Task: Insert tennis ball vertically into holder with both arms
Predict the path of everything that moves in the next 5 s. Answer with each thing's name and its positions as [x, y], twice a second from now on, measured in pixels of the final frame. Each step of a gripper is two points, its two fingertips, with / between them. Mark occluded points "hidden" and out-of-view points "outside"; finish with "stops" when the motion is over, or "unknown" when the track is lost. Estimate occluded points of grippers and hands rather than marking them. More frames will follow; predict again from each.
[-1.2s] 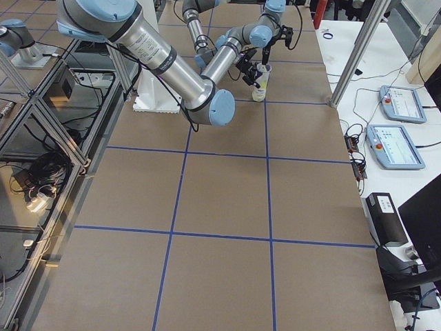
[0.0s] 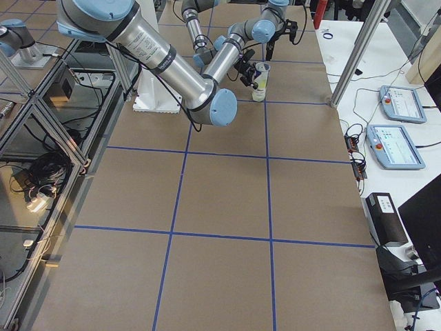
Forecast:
robot's left gripper: [263, 79]/[256, 88] [255, 77]/[247, 86] [243, 73]/[234, 82] [241, 57]/[231, 64] [258, 31]/[252, 37] [268, 13]/[264, 20] [261, 3]/[261, 9] outside/[255, 2] stops
robot's right gripper: [269, 45]/[268, 60] [270, 42]/[269, 57] [275, 40]/[273, 56] [280, 63]/[279, 80] [284, 103]/[287, 119] [278, 144]/[282, 163] [264, 180]/[266, 201] [248, 201]/[247, 225] [238, 210]/[237, 234] [236, 205]/[233, 230] [239, 201]/[236, 226]

